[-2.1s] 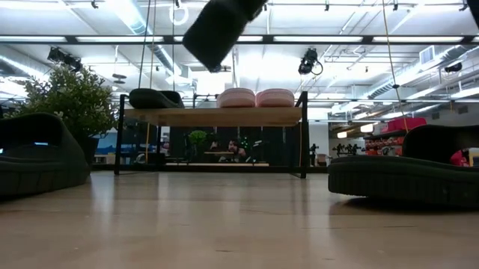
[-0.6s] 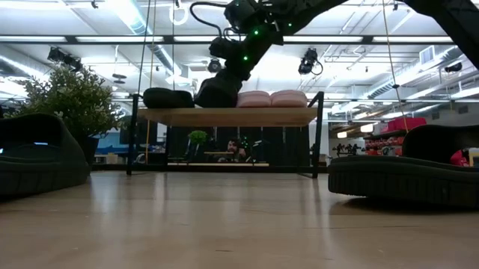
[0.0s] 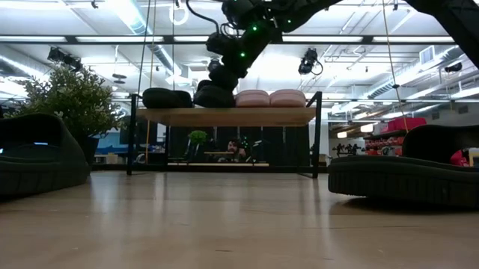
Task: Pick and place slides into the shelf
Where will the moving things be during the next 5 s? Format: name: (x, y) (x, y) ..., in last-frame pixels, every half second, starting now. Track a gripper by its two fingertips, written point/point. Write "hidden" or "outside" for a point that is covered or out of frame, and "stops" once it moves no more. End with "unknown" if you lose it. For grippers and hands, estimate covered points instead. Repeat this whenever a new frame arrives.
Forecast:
robot's left gripper: outside (155, 6)/(155, 6) (159, 30)/(159, 30) (189, 47)/(190, 47) (199, 94)/(199, 94) (203, 104)/(203, 104) (203, 93)/(203, 93) (180, 33)/(180, 32) outside (53, 27)/(39, 19) (43, 112)/(22, 125)
robot's right gripper: (214, 91)/(218, 87) (210, 88)/(215, 84) (223, 59)/(228, 57) outside/(232, 2) (221, 49)/(221, 49) (224, 58)/(225, 59) (227, 55)/(227, 55) (267, 24)/(267, 24) outside (435, 67)/(433, 67) (440, 64)/(439, 65)

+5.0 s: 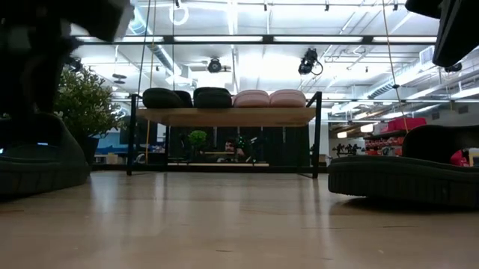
black slide sandal: (415, 170) (415, 170) (415, 170) (415, 170) (415, 170) (415, 170) (417, 169) (422, 167) (424, 166) (427, 168) (430, 167)
robot's left gripper: (43, 112)/(22, 125) (23, 128)/(3, 141) (5, 143)/(3, 145) (120, 76)/(119, 76) (137, 78)/(131, 83) (137, 77)/(129, 84) (137, 77)/(129, 83) (137, 77)/(130, 83) stops
robot's right gripper: (440, 64)/(439, 65) (439, 64)/(438, 64) (438, 63)/(437, 64) (417, 69)/(416, 70) outside/(469, 86) (456, 121)/(452, 117) (455, 135)/(450, 132) (463, 150)/(458, 143) (470, 148)/(464, 141) (470, 140)/(465, 134) outside

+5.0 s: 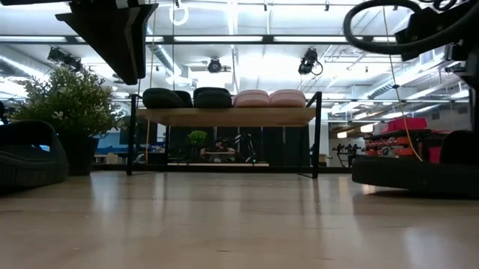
black slide sandal: (430, 167) (430, 168) (430, 168) (429, 167) (418, 165) (384, 167) (378, 167) (378, 167) (342, 168) stops
robot's left gripper: (140, 78)/(133, 84) (220, 86)/(217, 91) (337, 44)/(337, 50) (380, 70)/(387, 80) (369, 83)/(376, 92) (345, 106)/(347, 115) (351, 118)/(353, 127) (360, 112)/(364, 122) (353, 119)/(357, 128) (336, 124)/(337, 134) (340, 112)/(340, 128)
robot's right gripper: outside outside outside outside outside (442, 140)/(443, 140) (437, 127)/(437, 127) (436, 148)/(436, 148) (375, 145)/(375, 145) (376, 127)/(376, 127) (436, 78)/(436, 79)

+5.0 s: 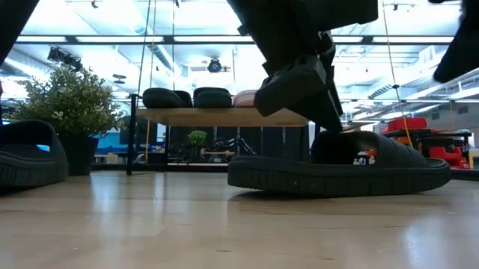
black slide sandal: (342, 168) (343, 167) (348, 167) (353, 167) (356, 167) (357, 164) (359, 162) (312, 150) (274, 145) (271, 155) (268, 163)
robot's left gripper: (340, 112)/(340, 128) (350, 125)/(352, 141) (350, 126)/(351, 126) (329, 127)/(330, 133) (362, 113)/(363, 134) (349, 123)/(350, 139) (347, 136)/(348, 141) (309, 139)/(310, 140) (264, 124)/(265, 125) (250, 130)/(254, 133) (246, 135)/(253, 142)
robot's right gripper: (436, 78)/(436, 79) (444, 62)/(444, 62) (440, 60)/(440, 61) (441, 57)/(441, 58) stops

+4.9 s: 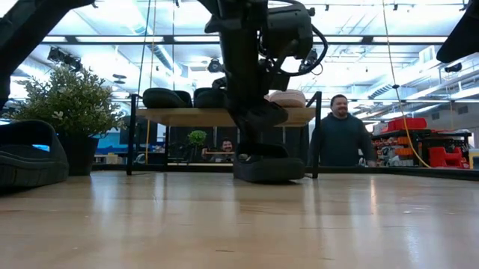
black slide sandal: (268, 163) (268, 163) (268, 163) (268, 163) (262, 163) (259, 163) (258, 163) (261, 163) (266, 162) (270, 162) (276, 163)
robot's left gripper: (247, 136)/(254, 142) (231, 131)/(234, 138) (297, 135)/(297, 136) (296, 167)/(296, 167) (277, 170)/(277, 170) (262, 168)/(262, 168) (222, 160)/(222, 160) (237, 180)/(237, 180) (242, 179)/(242, 179) (245, 176)/(245, 176) (261, 180)/(261, 180)
robot's right gripper: (442, 56)/(441, 57) (442, 56)/(441, 57) (441, 56)/(441, 56) (441, 53)/(441, 54) (441, 53)/(441, 54) (441, 53)/(441, 54) (441, 52)/(441, 53) (448, 49)/(448, 50) stops

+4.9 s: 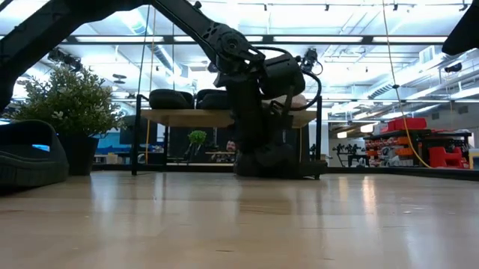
robot's left gripper: (265, 178)/(265, 178) (236, 138)/(236, 138) (148, 1)/(148, 1) outside outside outside outside outside outside outside outside
robot's right gripper: (448, 48)/(448, 49) (407, 58)/(407, 59) (333, 129)/(333, 126) (320, 153)/(316, 143) (321, 159)/(315, 150) (321, 162)/(315, 153) (321, 170)/(314, 160) (314, 172)/(311, 167) (297, 162)/(297, 162) (295, 159)/(295, 159) (299, 163)/(299, 161)

